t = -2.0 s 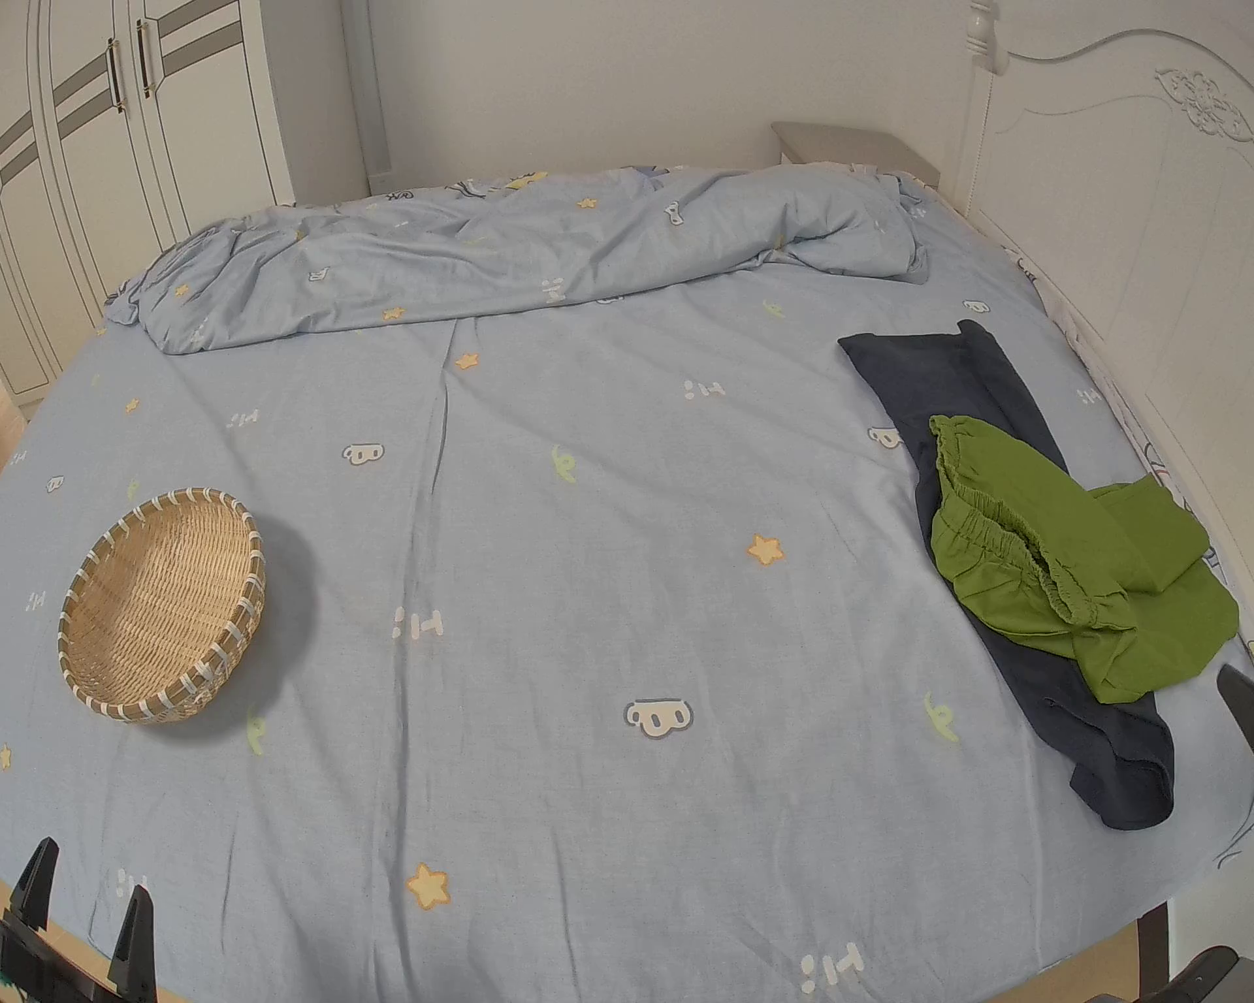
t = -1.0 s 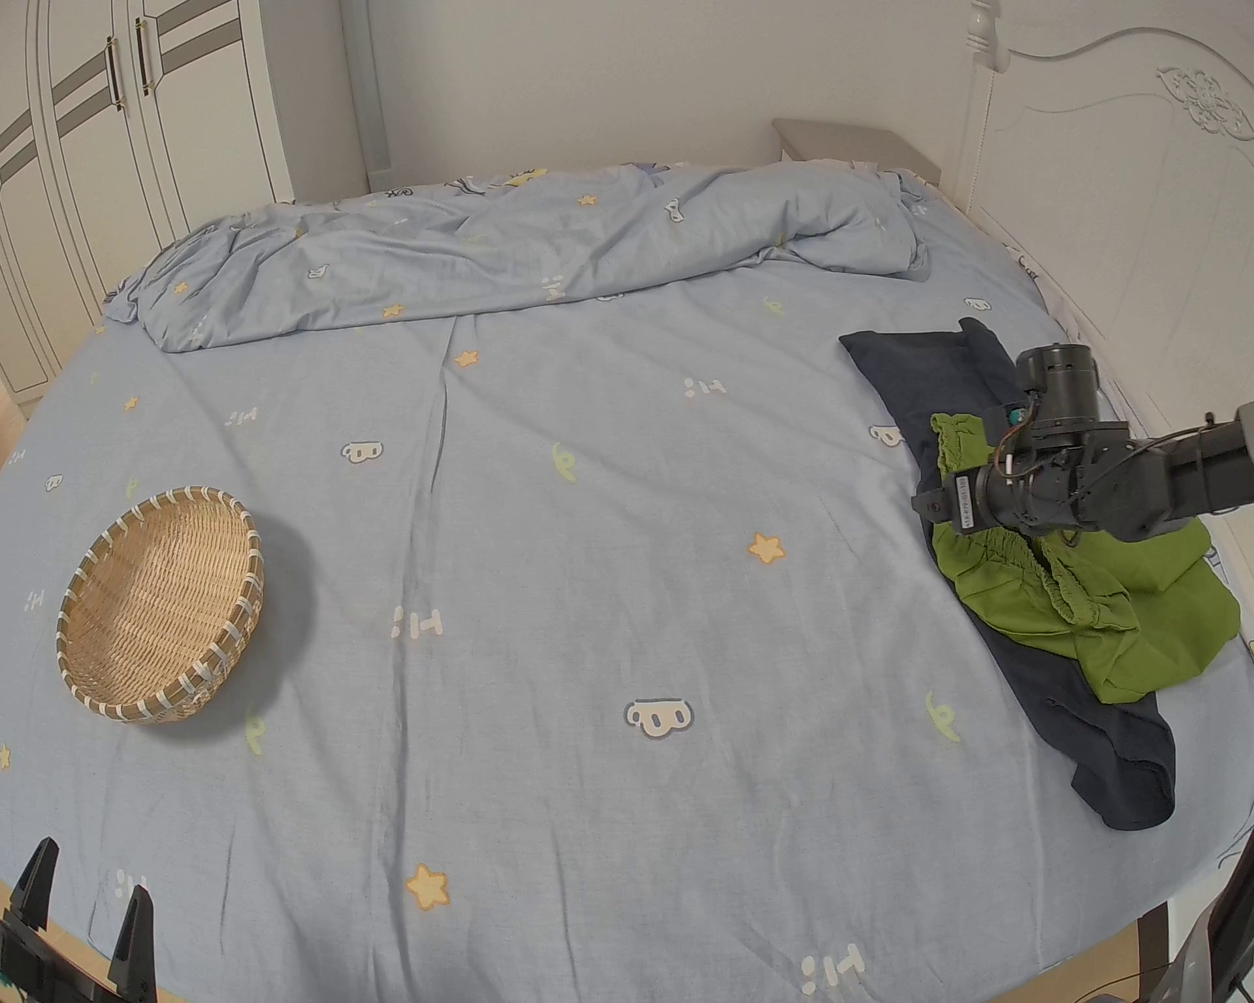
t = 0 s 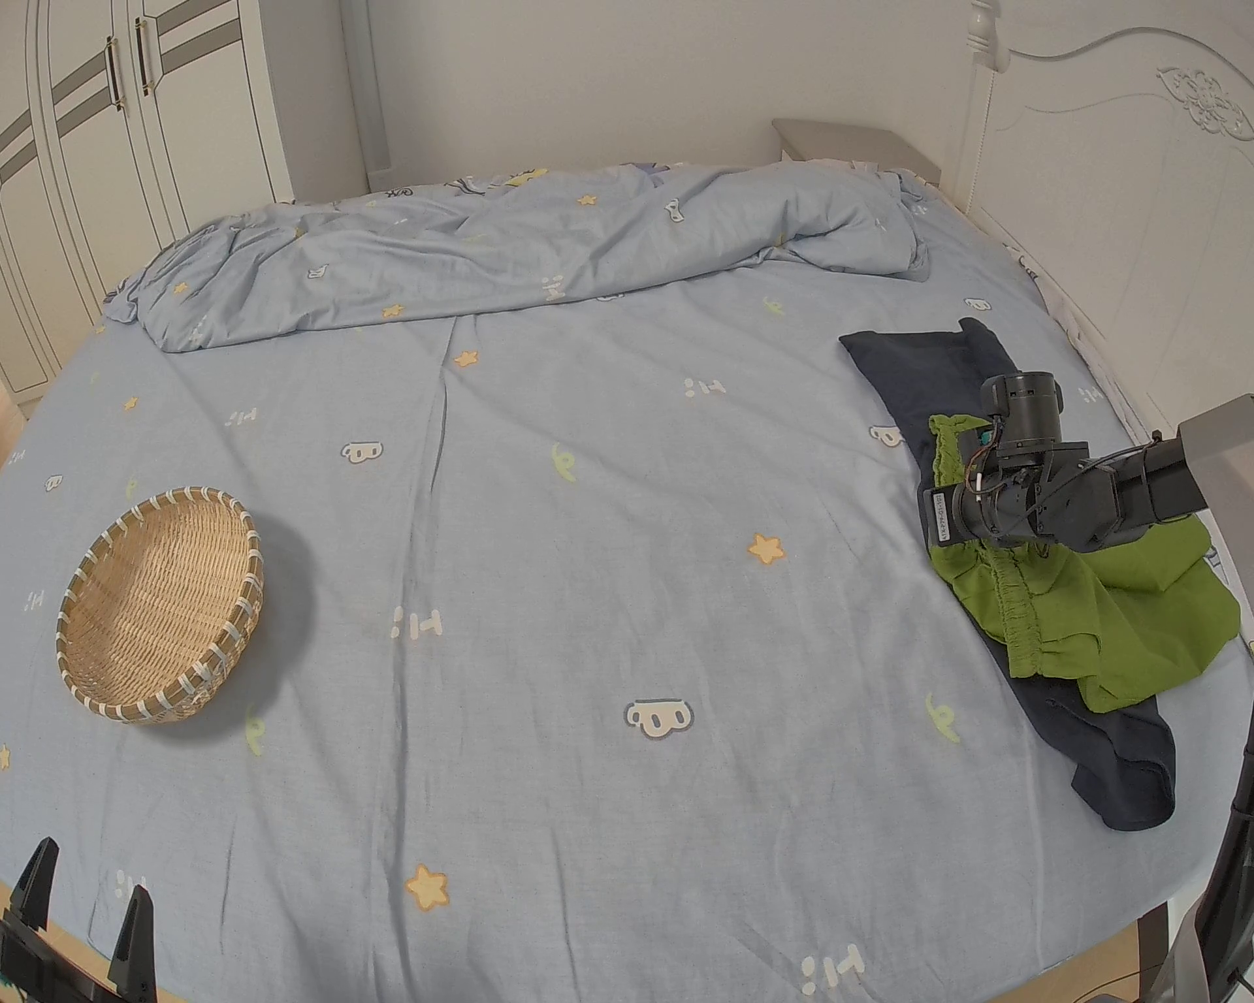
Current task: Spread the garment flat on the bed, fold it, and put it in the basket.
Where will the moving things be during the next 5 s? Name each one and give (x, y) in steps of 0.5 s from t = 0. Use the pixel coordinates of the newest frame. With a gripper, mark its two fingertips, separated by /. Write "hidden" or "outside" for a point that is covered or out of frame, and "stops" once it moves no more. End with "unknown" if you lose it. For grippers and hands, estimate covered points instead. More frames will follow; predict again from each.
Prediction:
green shorts: (1072, 560) (1049, 571) (971, 598) (791, 647) (772, 659) (768, 669) (764, 678) (759, 688) (755, 698) (751, 707) (747, 713)
robot's left gripper: (53, 836)/(142, 886) (53, 837)/(142, 886) (53, 836)/(142, 886) (53, 836)/(142, 886) (53, 836)/(142, 886) (53, 836)/(142, 886) (31, 818)/(113, 868) (13, 683)/(77, 761) (310, 758)/(381, 842) (480, 779)/(548, 867) (532, 784)/(596, 862)
robot's right gripper: (941, 507)/(948, 505) (942, 482)/(951, 482) (851, 447)/(863, 446) (646, 433)/(663, 432) (570, 539)/(586, 536) (576, 637)/(590, 631) (589, 668)/(602, 662) (662, 680)/(674, 674) (654, 671)/(666, 665) (644, 663)/(656, 658) (632, 669)/(645, 664)

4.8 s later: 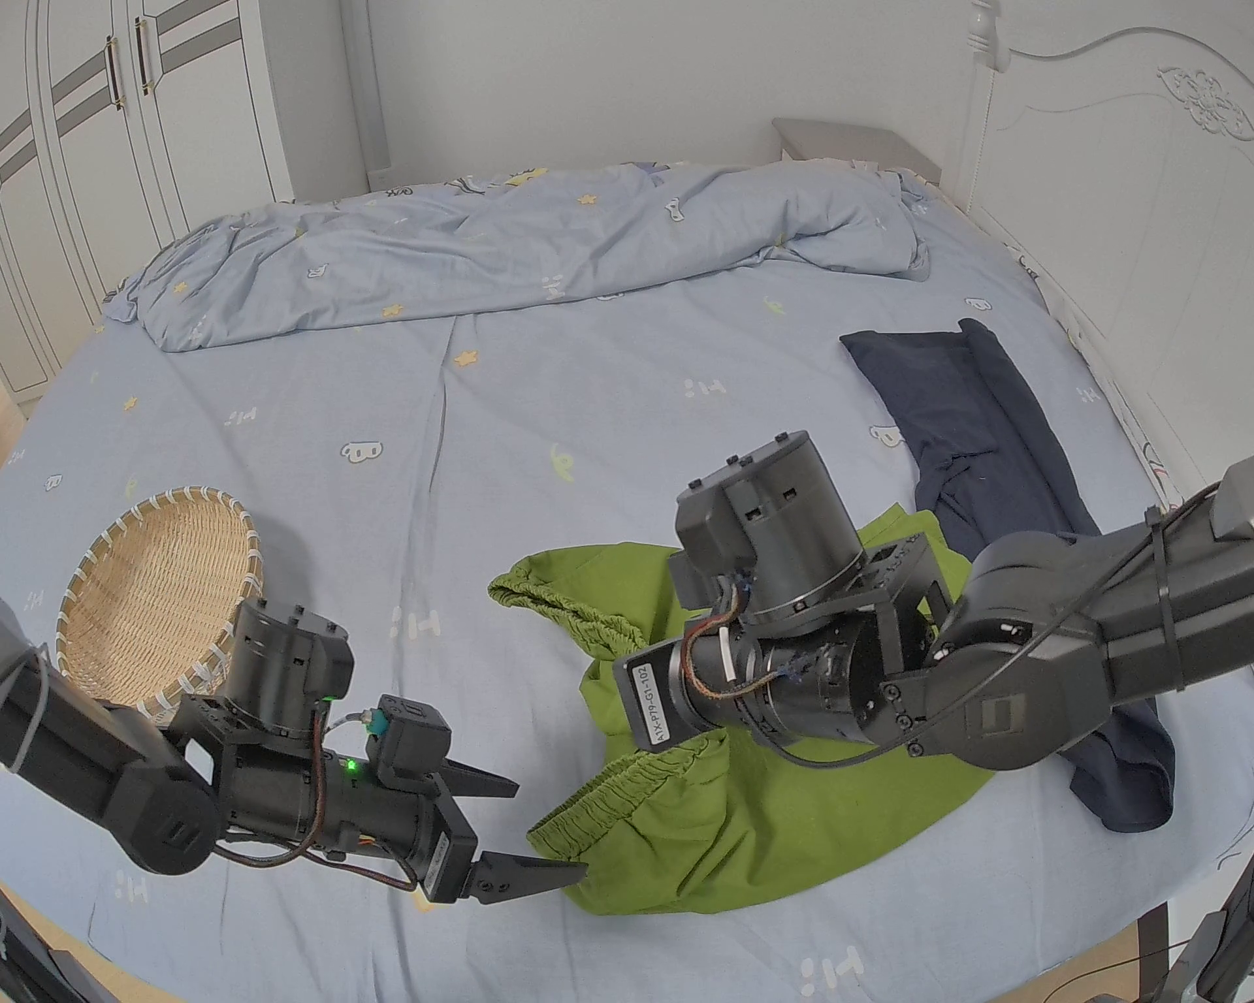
green shorts: (749, 713) (744, 713) (740, 713) (728, 718) (675, 736) (627, 736) (618, 737) (617, 737) (617, 738) (616, 746) (611, 781)
robot's left gripper: (514, 782)/(579, 864) (546, 801)/(606, 876) (581, 851)/(587, 859) (514, 846)/(520, 853) (373, 855)/(379, 860) (308, 829)/(314, 831) (302, 826)/(307, 828) (300, 819)/(305, 821) (300, 817)/(305, 819) (300, 818)/(305, 820) (283, 853)/(289, 854)
robot's right gripper: (638, 666)/(651, 661) (629, 672)/(641, 667) (629, 676)/(642, 671) (575, 696)/(701, 646) (681, 574)/(806, 547) (863, 677)/(936, 684) (913, 860)/(973, 848) (888, 879)/(947, 867) (885, 864)/(941, 857) (928, 849)/(932, 848) (947, 878)/(952, 877)

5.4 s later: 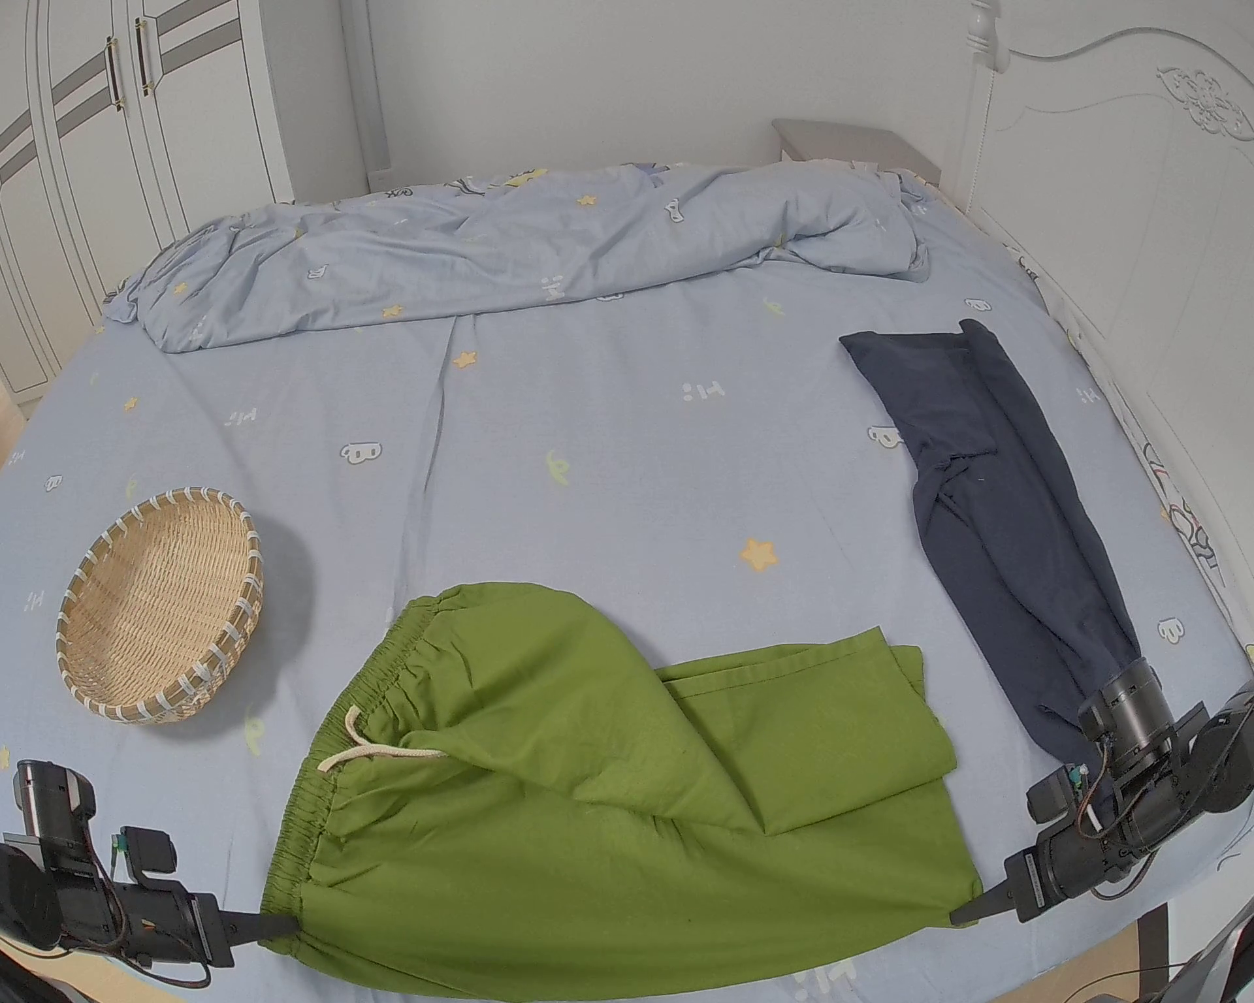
green shorts: (607, 809) (611, 811) (611, 811) (611, 811) (611, 811) (611, 810) (609, 806) (607, 803) (607, 803) (607, 802) (612, 780)
robot's left gripper: (287, 917)/(292, 917) (262, 913)/(313, 916) (213, 746)/(262, 732) (335, 558)/(390, 516) (410, 609)/(470, 573) (435, 608)/(442, 603) (418, 589)/(424, 586) (416, 586)/(422, 582) (416, 587)/(422, 583) (416, 587)/(422, 583) (382, 588)/(388, 584)
robot's right gripper: (958, 917)/(963, 915) (924, 924)/(986, 900) (957, 759)/(1014, 745) (949, 611)/(1006, 607) (940, 619)/(997, 615) (934, 626)/(991, 622) (876, 662)/(935, 648) (844, 684)/(904, 665) (832, 683)/(892, 664) (864, 666)/(868, 665) (890, 618)/(893, 618)

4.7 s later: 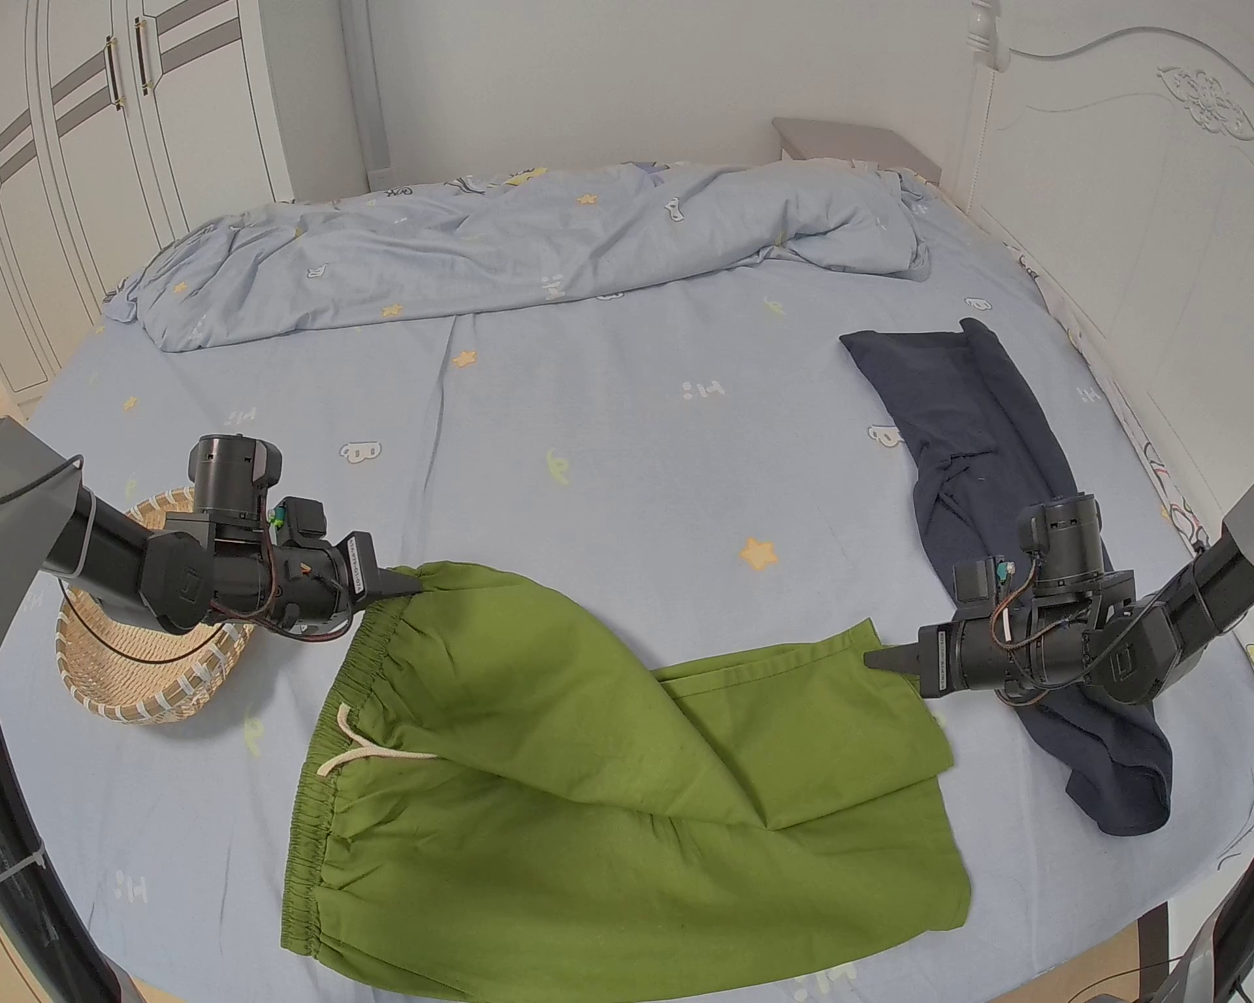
green shorts: (607, 801) (614, 766) (621, 731) (628, 703) (625, 707) (616, 702) (610, 693) (613, 707) stops
robot's left gripper: (411, 586)/(417, 582) (359, 582)/(365, 578) (324, 547)/(330, 544) (323, 547)/(329, 543) (324, 542)/(330, 538) (327, 518)/(333, 515) (326, 498)/(332, 495) (334, 500)/(340, 496) (319, 509)/(375, 478) (291, 570)/(351, 537) (283, 797)/(333, 770)
robot's right gripper: (867, 659)/(871, 658) (923, 572)/(927, 572) (938, 445)/(942, 445) (946, 395)/(949, 396) (919, 440)/(923, 440) (880, 393)/(885, 393) (845, 396)/(850, 396) (815, 425)/(848, 423) (789, 434)/(867, 427) (839, 473)/(918, 475) (922, 608)/(999, 618)

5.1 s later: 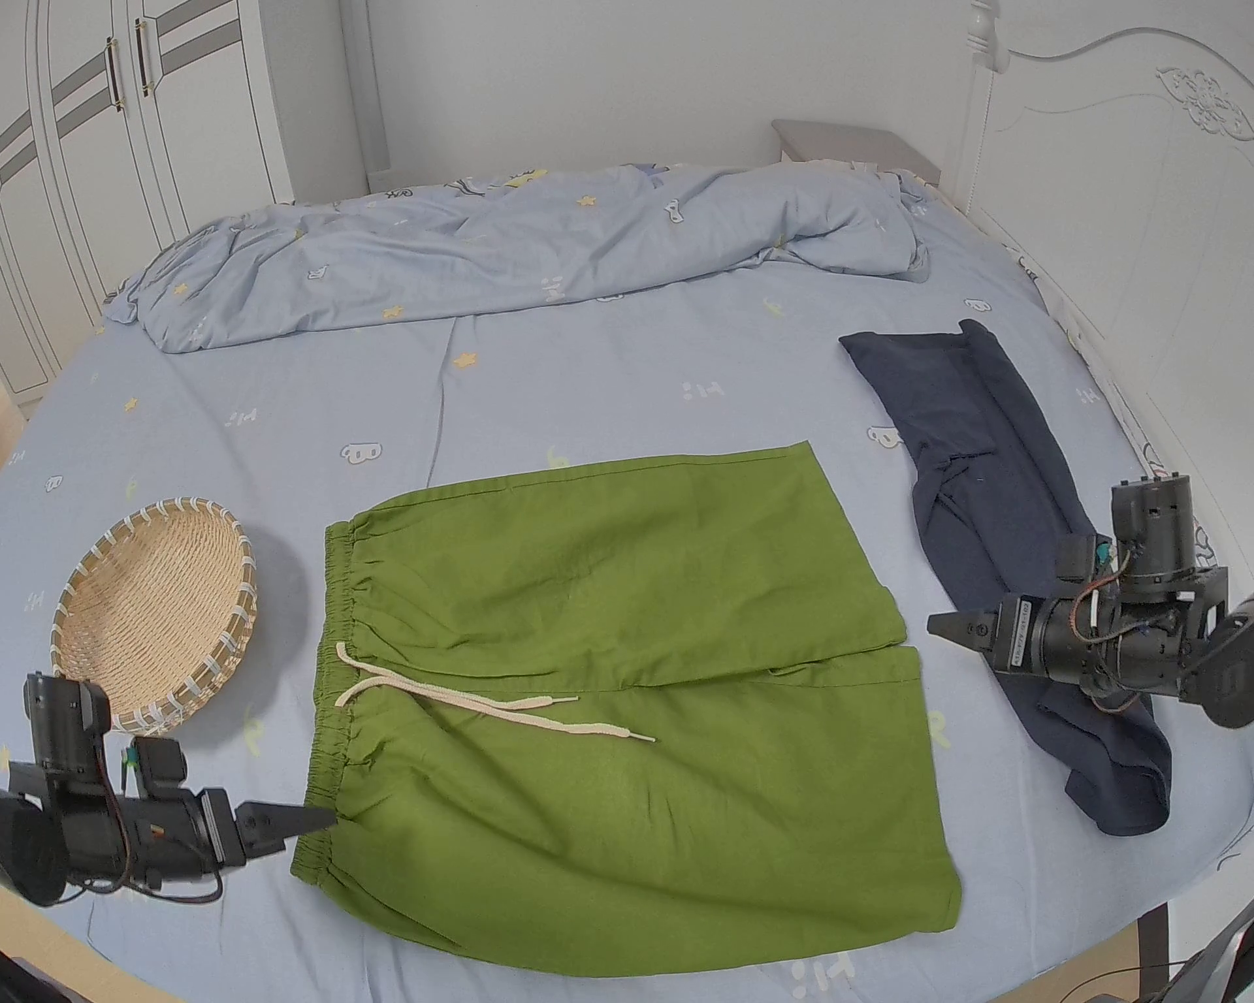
green shorts: (617, 709) (617, 709) (617, 709) (614, 710) (612, 711) (611, 713) (611, 715) (617, 725) (604, 684) (601, 605) (606, 570)
robot's left gripper: (281, 832)/(331, 810) (294, 874)/(344, 852) (322, 866)/(355, 852) (303, 864)/(307, 862) (291, 866)/(295, 864) (290, 866)/(295, 864) (290, 865)/(295, 863) (280, 865)/(286, 865) (263, 782)/(268, 779) (246, 593)/(251, 588) (289, 519)/(295, 513)
robot's right gripper: (931, 623)/(1008, 633) (940, 648)/(1016, 652) (940, 646)/(1017, 651) (940, 681)/(1016, 682) (903, 880)/(970, 865) (869, 919)/(936, 897) (898, 929)/(904, 927) (914, 963)/(919, 960) (904, 832)/(910, 829) (891, 514)/(898, 515) (874, 426)/(880, 427)

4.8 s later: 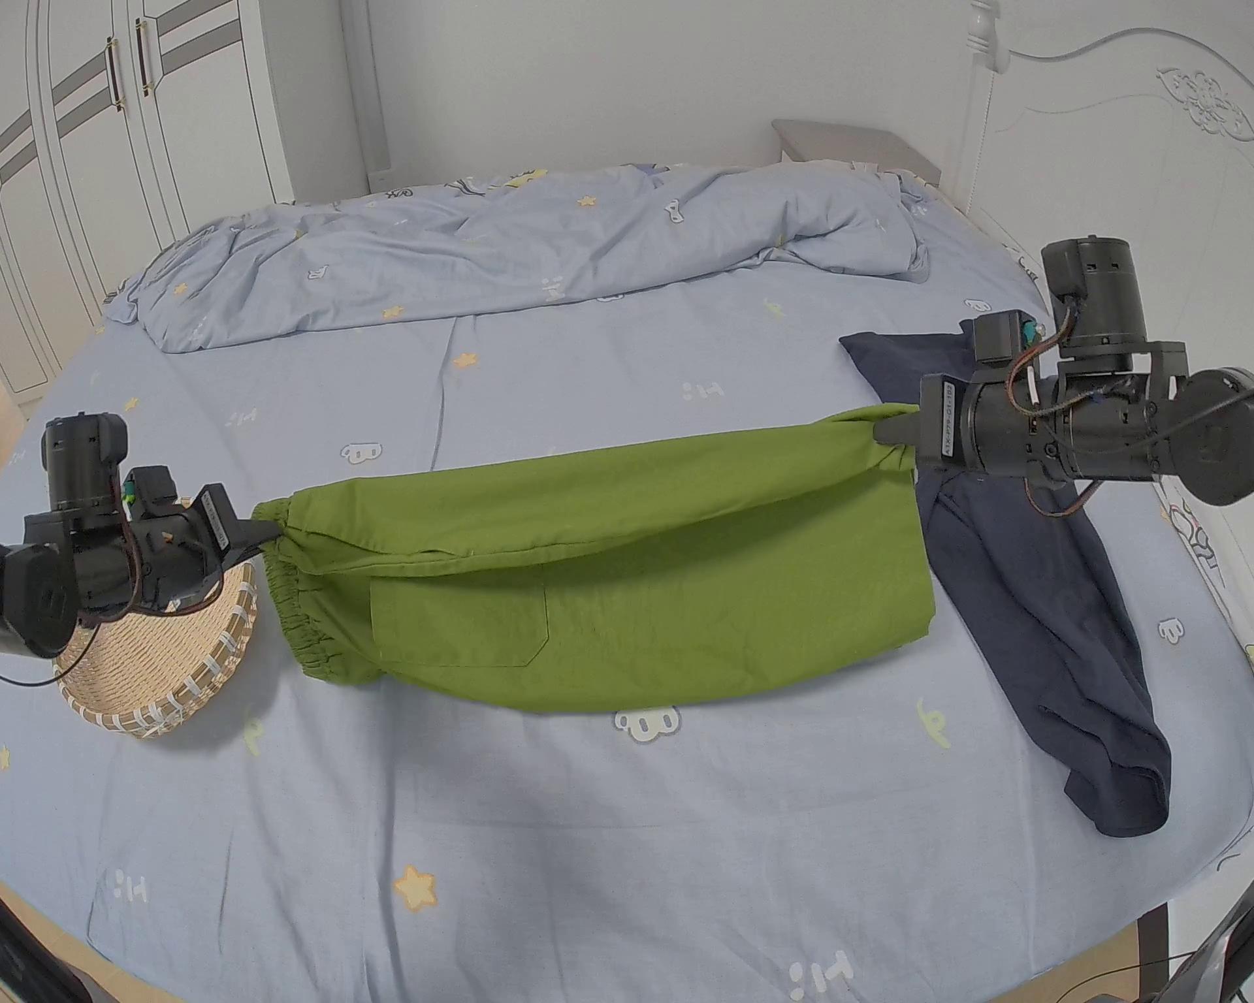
robot's left gripper: (270, 532)/(276, 526) (309, 520)/(315, 515) (327, 515)/(333, 509) (326, 526)/(334, 518) (321, 545)/(379, 493) (356, 486)/(411, 427) (367, 459)/(413, 396) (327, 530)/(379, 465) (307, 597)/(361, 546) (340, 591)/(388, 541) (365, 574)/(371, 566)
robot's right gripper: (878, 431)/(885, 432) (864, 434)/(870, 435) (848, 439)/(854, 439) (827, 453)/(836, 454) (793, 469)/(868, 475) (801, 473)/(877, 480) (833, 456)/(907, 470) (871, 476)/(932, 505) (894, 497)/(950, 531) stops

